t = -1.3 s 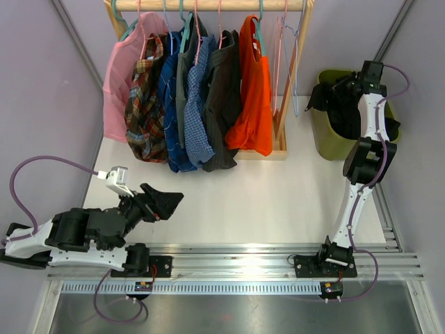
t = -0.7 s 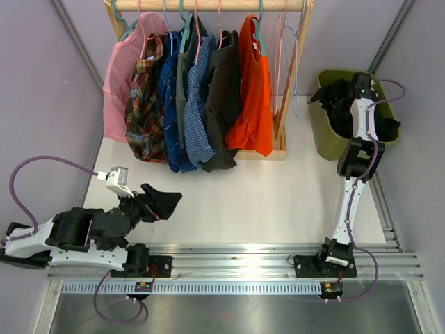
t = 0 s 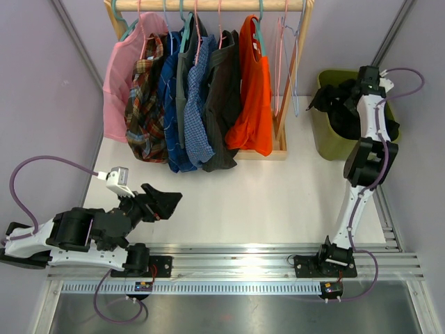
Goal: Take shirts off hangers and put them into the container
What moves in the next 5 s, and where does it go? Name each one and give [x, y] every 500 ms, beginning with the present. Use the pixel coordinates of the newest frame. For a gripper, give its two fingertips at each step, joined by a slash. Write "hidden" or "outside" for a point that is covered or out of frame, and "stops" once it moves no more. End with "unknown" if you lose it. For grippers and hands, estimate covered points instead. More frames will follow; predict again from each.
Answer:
black shirt: [353, 111] [353, 111] [353, 111] [352, 112] [349, 115] [348, 116] [347, 117] [348, 118] [350, 117] [351, 116] [353, 116]
robot's right gripper: [351, 110]/[355, 114] [329, 60]/[346, 72] [313, 88]/[330, 98] [314, 105]/[324, 110] [317, 101]/[324, 104] [326, 99]/[329, 101] [337, 110]/[337, 110] [350, 127]/[350, 127] [353, 123]/[355, 126] [362, 76]/[376, 93] [308, 113]/[325, 125]

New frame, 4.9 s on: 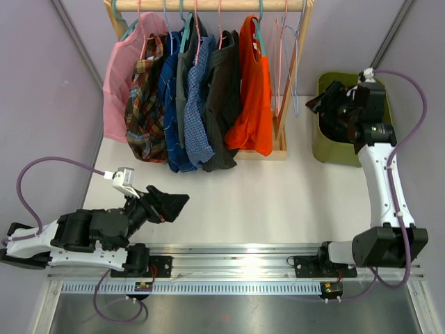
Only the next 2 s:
robot's left gripper: [169, 194]/[187, 195] [171, 199]/[189, 201] [170, 201]/[188, 202] [169, 202]/[186, 203] [173, 201]/[192, 204]
robot's right gripper: [309, 104]/[326, 116] [300, 151]/[317, 164] [316, 139]/[334, 154] [320, 130]/[338, 144] [328, 117]/[350, 129]

